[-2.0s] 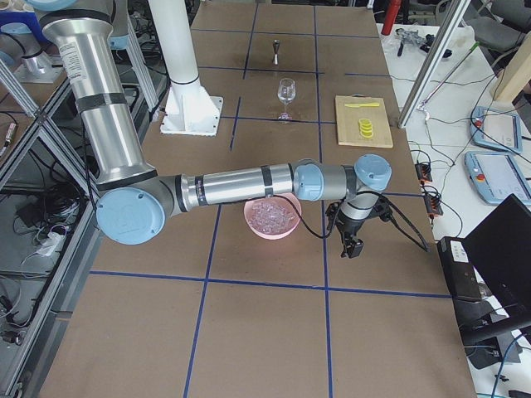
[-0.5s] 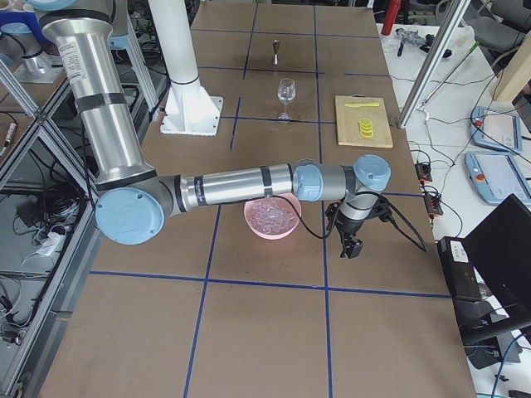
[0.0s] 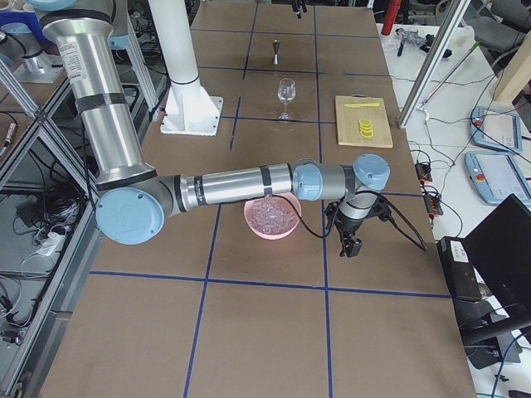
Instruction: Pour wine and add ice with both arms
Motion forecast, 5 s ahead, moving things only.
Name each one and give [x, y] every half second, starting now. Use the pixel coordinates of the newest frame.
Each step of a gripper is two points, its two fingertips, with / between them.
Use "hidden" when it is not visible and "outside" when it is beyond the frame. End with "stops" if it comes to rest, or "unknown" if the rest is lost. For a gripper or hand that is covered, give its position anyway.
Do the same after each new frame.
robot's left gripper: [304, 13]/[299, 19] [291, 23]/[288, 28] [285, 27]/[283, 34] [277, 32]/[274, 39] [267, 33]/[263, 38] [261, 41]/[256, 46] [263, 45]/[260, 52] [267, 47]/[265, 54] [272, 44]/[270, 52] [275, 43]/[274, 51] [276, 45]/[276, 54]

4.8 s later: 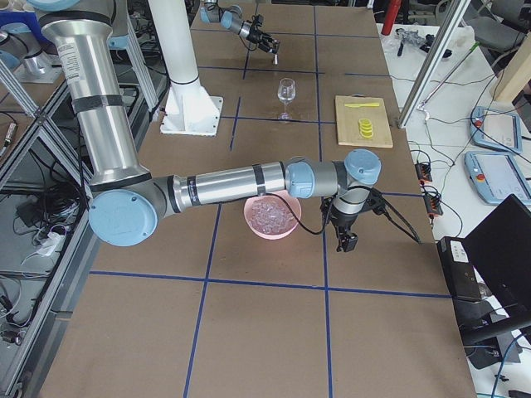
steel jigger: [275, 52] [275, 52] [275, 52] [276, 51] [278, 50] [281, 51] [285, 53] [288, 55] [290, 57] [290, 61] [290, 64]
robot's left gripper: [276, 44]/[275, 52] [277, 49]/[276, 57] [278, 51]/[277, 58] [279, 53]/[279, 56] [280, 51]/[280, 52] [282, 52]/[282, 54] [290, 54]/[289, 56] [294, 57]/[292, 60] [298, 65]/[296, 69] stops
robot's right gripper: [325, 225]/[339, 249] [325, 226]/[339, 250] [324, 227]/[337, 251] [324, 226]/[337, 250] [326, 218]/[341, 241] [325, 209]/[340, 232] [323, 205]/[338, 228] [323, 205]/[338, 228] [323, 205]/[338, 227] stops

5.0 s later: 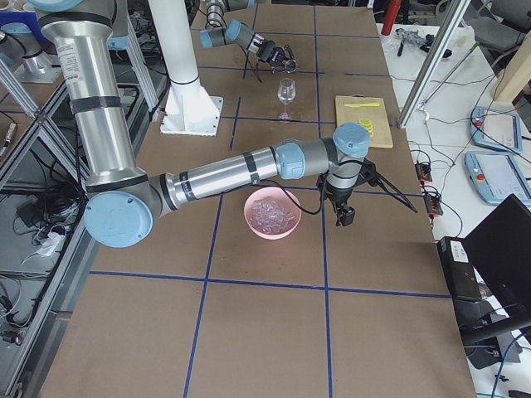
steel jigger: [290, 64] [290, 67] [290, 68] [288, 69] [287, 69] [287, 66] [288, 60] [288, 57] [286, 57] [283, 57] [281, 53]
robot's left gripper: [298, 69]/[296, 73] [297, 71]/[295, 75] [295, 69]/[292, 73] [293, 72]/[290, 74] [293, 71]/[290, 74] [295, 67]/[292, 70] [295, 64]/[292, 68] [290, 63]/[288, 67] [289, 63]/[289, 65] [287, 60]/[287, 63] [283, 56]/[283, 59]

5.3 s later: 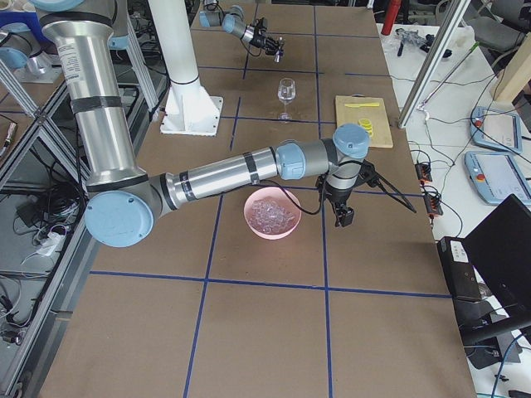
robot's left gripper: [282, 52]/[282, 55] [282, 48]/[282, 50] [281, 47]/[281, 50] [281, 47]/[281, 49] [279, 51]/[279, 53] [278, 51]/[278, 53] [276, 48]/[275, 56] [273, 49]/[271, 57] [268, 46]/[265, 55] [264, 41]/[259, 50] [271, 30]/[266, 41]

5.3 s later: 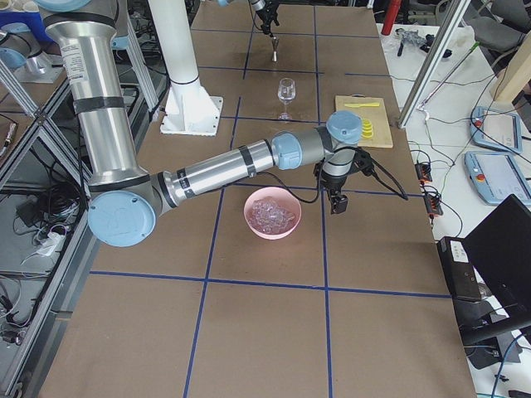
clear ice cube: [273, 222] [273, 222] [273, 222] [273, 222] [273, 222] [277, 212] [283, 195] [289, 178] [300, 137] [295, 108] [287, 82]
robot's left gripper: [276, 27]/[271, 38] [290, 12]/[284, 23] [293, 10]/[289, 19] [300, 9]/[298, 17] [301, 9]/[299, 16] [301, 9]/[299, 16] [302, 8]/[299, 15] [301, 8]/[299, 14] outside/[300, 5] outside/[301, 0] outside
robot's right gripper: [320, 191]/[333, 213] [305, 177]/[313, 199] [286, 183]/[290, 205] [273, 195]/[273, 217] [273, 203]/[273, 222] [275, 208]/[275, 219] [276, 206]/[276, 212] [289, 174]/[289, 180] [304, 128]/[304, 134] [294, 90]/[293, 96] [288, 75]/[287, 80]

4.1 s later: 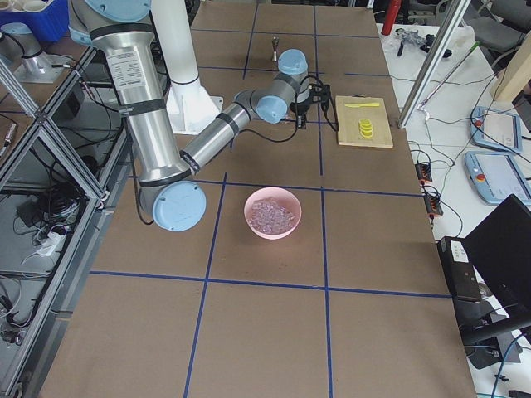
clear ice cube: [302, 129] [294, 103] [286, 80] [286, 82] [286, 86] [286, 91] [286, 96] stops
robot's right gripper: [303, 120]/[302, 125] [293, 86]/[292, 91] [288, 74]/[286, 79] [288, 72]/[286, 78] [291, 76]/[287, 94] [308, 121]/[308, 140] [334, 199]/[342, 223] [330, 259]/[341, 288] [329, 263]/[340, 292] [337, 254]/[346, 283] [343, 239]/[353, 267]

